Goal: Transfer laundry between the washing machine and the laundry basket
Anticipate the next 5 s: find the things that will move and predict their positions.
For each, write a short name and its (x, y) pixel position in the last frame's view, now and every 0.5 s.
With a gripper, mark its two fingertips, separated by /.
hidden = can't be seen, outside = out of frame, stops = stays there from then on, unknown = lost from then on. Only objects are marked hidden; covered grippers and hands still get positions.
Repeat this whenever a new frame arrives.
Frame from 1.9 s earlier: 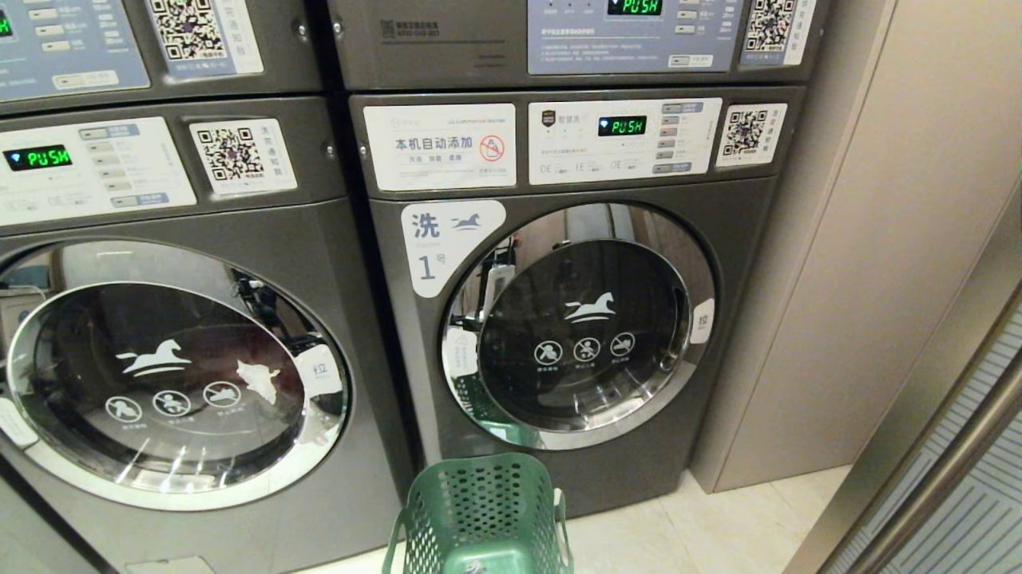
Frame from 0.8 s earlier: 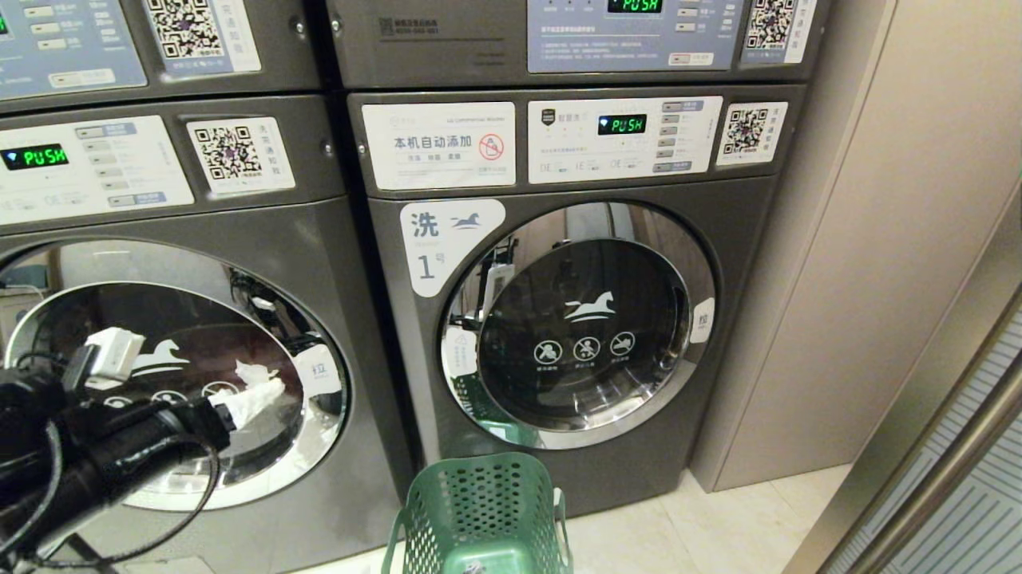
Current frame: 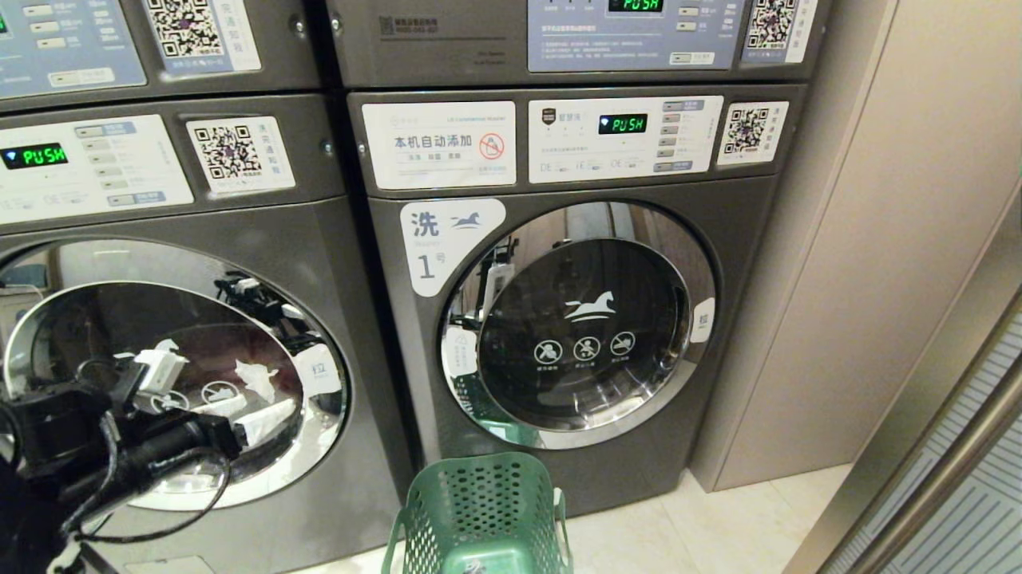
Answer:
robot's left gripper: (244, 408)/(292, 415) (261, 391)/(303, 405) (279, 382)/(322, 395) (284, 372)/(330, 383) (291, 374)/(335, 385) (304, 379)/(343, 392) (311, 372)/(348, 385) (316, 374)/(350, 387) (327, 378)/(345, 385) (328, 378)/(349, 387) (330, 375)/(356, 391)

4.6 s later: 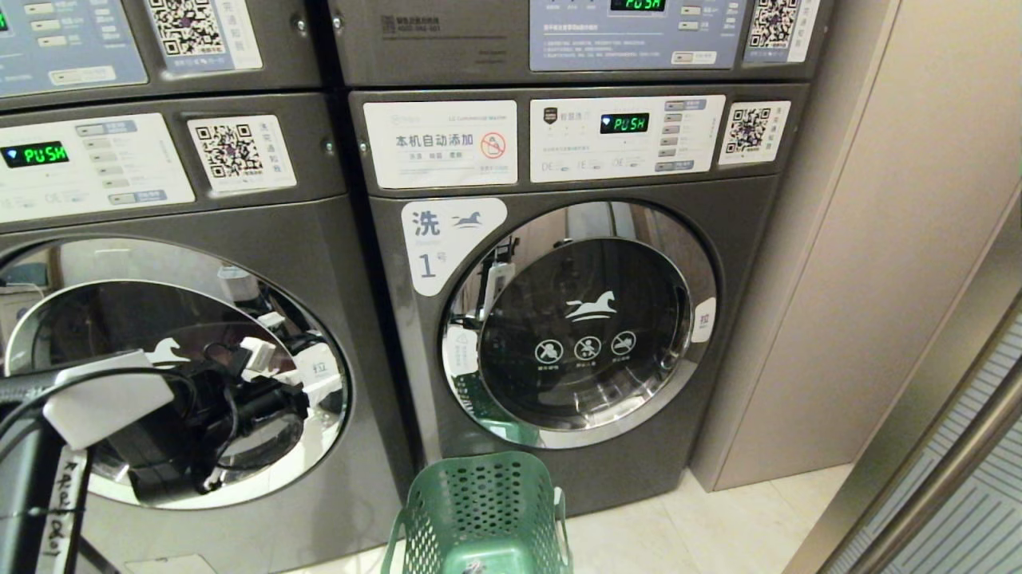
round glass washing machine door: (166, 376) (166, 376) (166, 376) (165, 377) (162, 380) (157, 384) (150, 389) (144, 397) (125, 424) (71, 478) (40, 502)
robot's left gripper: (327, 377)/(350, 388) (331, 374)/(358, 392) (342, 379)/(363, 404) (353, 388)/(363, 420) (352, 392)/(361, 426) (335, 406)/(335, 444) (284, 407)/(287, 442) (232, 414)/(239, 449) (47, 384)/(86, 408) outside outside

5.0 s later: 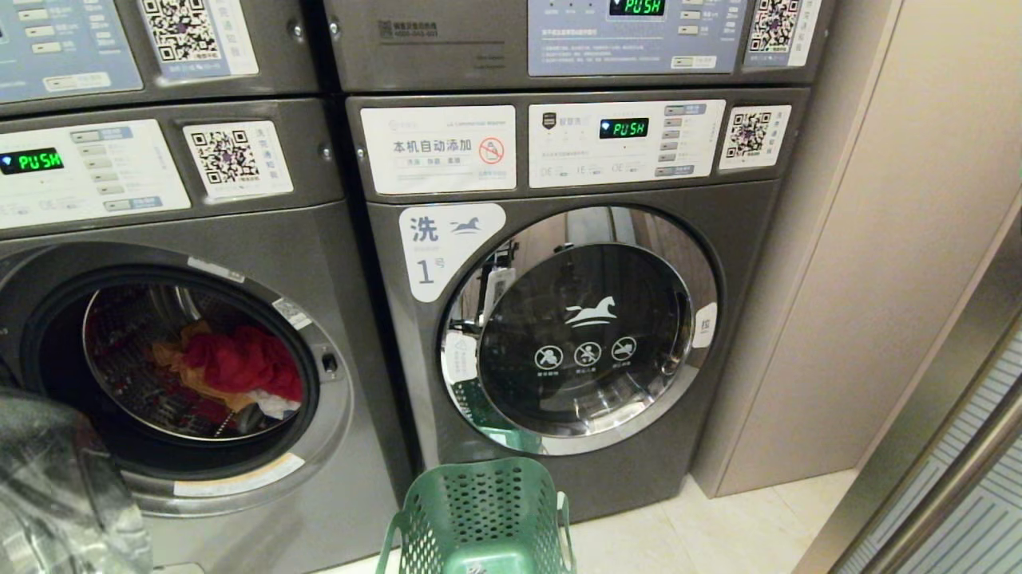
round glass washing machine door: (40, 502) (24, 512) (17, 517) (15, 520) (5, 518) stops
robot's left gripper: outside outside outside outside outside outside outside (56, 560)/(61, 560) outside stops

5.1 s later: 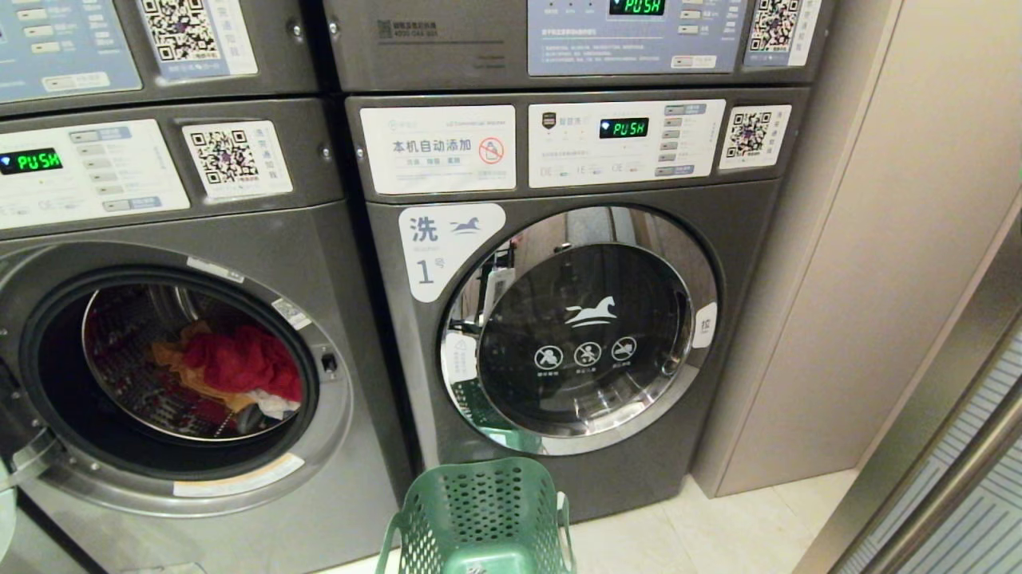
round glass washing machine door: (5, 518) (5, 518) (5, 518) (5, 518) (5, 518) (5, 518) (5, 517) (6, 514) (10, 509) (21, 505) (39, 498)

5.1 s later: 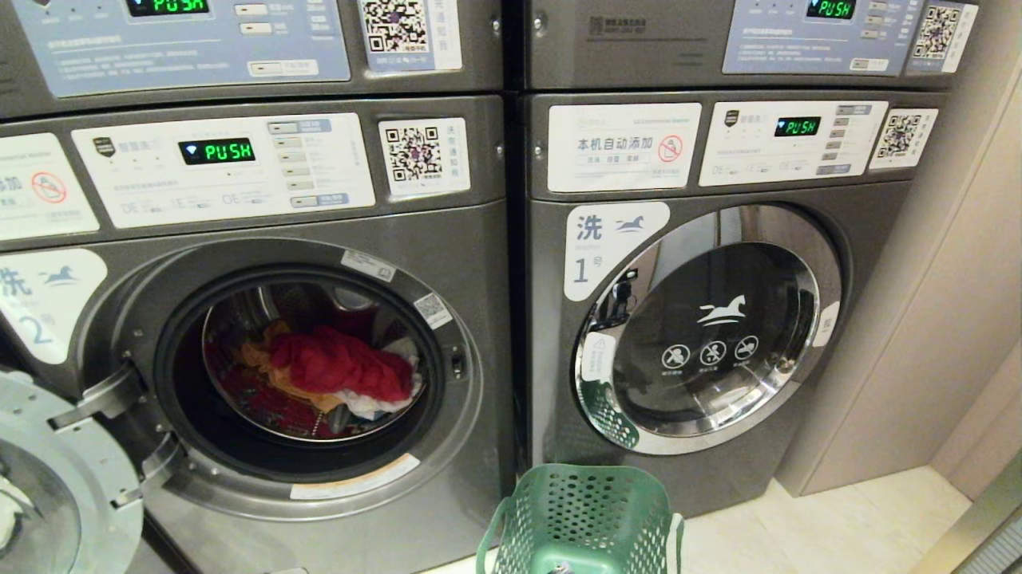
round glass washing machine door: (45, 496) (70, 488) (93, 483) (105, 456) (111, 446) (112, 445) (112, 445) (129, 438) (158, 426) (174, 419) (169, 411)

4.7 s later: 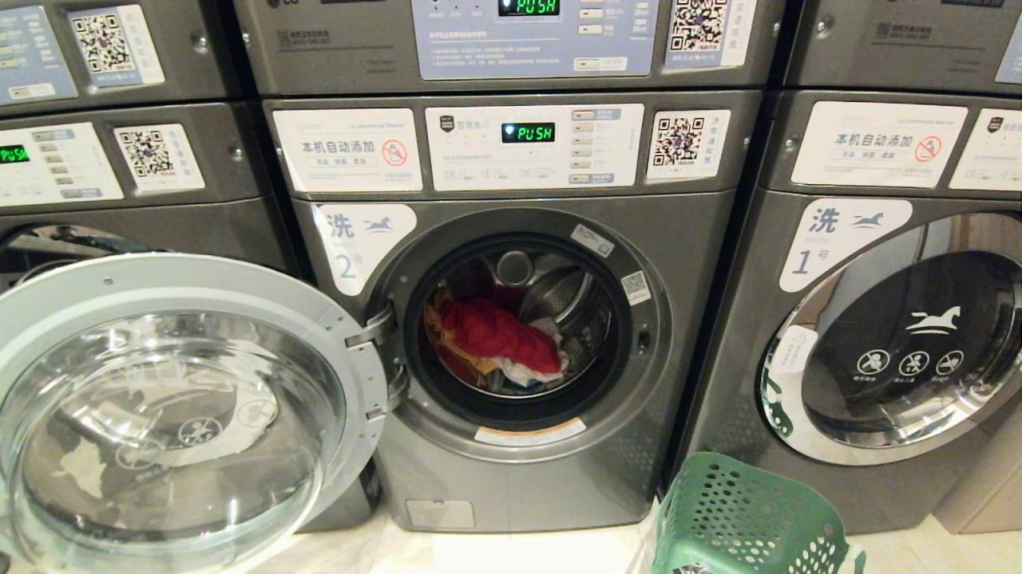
round glass washing machine door: (174, 419) (165, 404) (153, 395) (139, 387) (125, 378) stops

